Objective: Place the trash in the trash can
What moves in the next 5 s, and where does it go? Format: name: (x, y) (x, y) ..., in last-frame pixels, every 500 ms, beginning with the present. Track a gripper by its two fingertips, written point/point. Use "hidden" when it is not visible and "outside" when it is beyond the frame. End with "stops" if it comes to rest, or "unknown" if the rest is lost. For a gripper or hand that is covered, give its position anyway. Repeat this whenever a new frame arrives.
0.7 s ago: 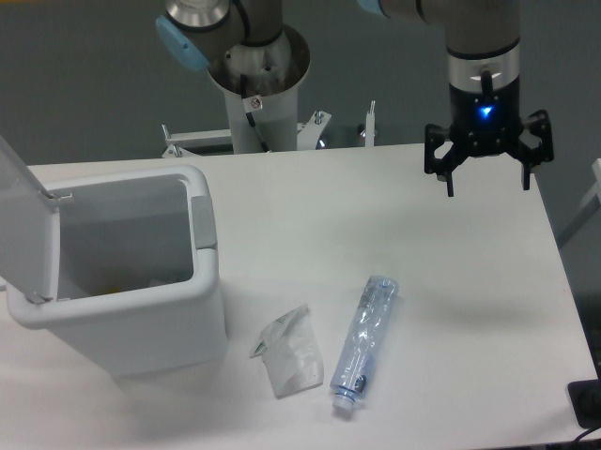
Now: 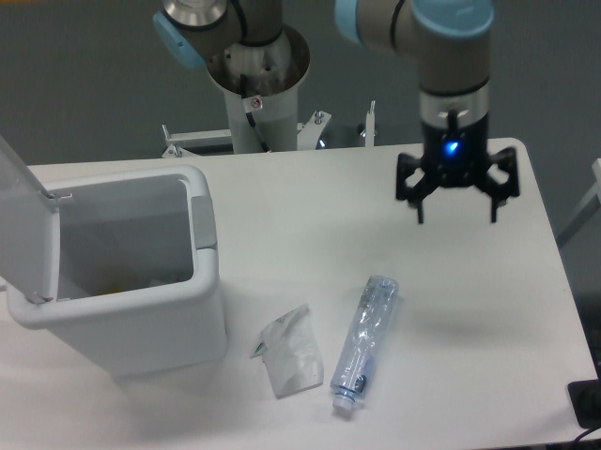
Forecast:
crumpled white plastic wrapper: (290, 352) (290, 352) (290, 352) (290, 352) (299, 359) (317, 374) (287, 352) (196, 284) (155, 266) (140, 272) (125, 278)
gripper: (497, 211)/(430, 213) (381, 302)/(323, 290) (322, 344)/(272, 324) (312, 359)/(264, 340) (285, 357)/(285, 357) (290, 360)/(290, 360) (319, 355)/(319, 355) (210, 247)/(210, 247) (147, 226)/(71, 200) (236, 215)/(156, 199) (437, 299)/(368, 303)

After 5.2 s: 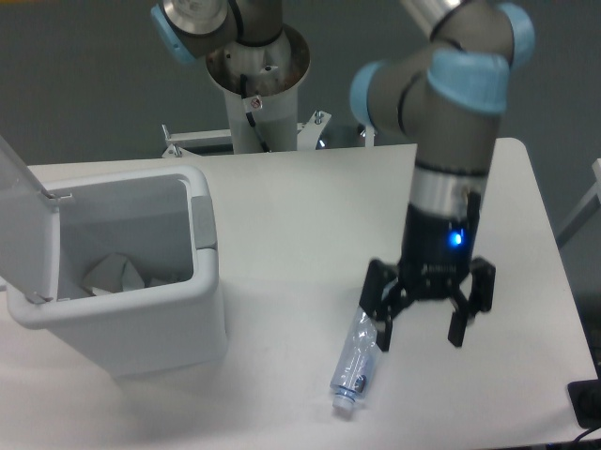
clear plastic bottle: (365, 341) (365, 341) (365, 341) (365, 341) (365, 341) (363, 340) (360, 338) (375, 333) (417, 324) (334, 272) (205, 240)
gripper: (451, 340)/(385, 344) (421, 393)/(361, 388) (394, 410)/(339, 404) (377, 411)/(324, 404) (365, 411)/(324, 405) (358, 409)/(333, 405) (359, 409)/(335, 405) (379, 407)/(356, 404) (454, 403)/(425, 404) (421, 326)/(385, 327) (186, 286)/(144, 280)

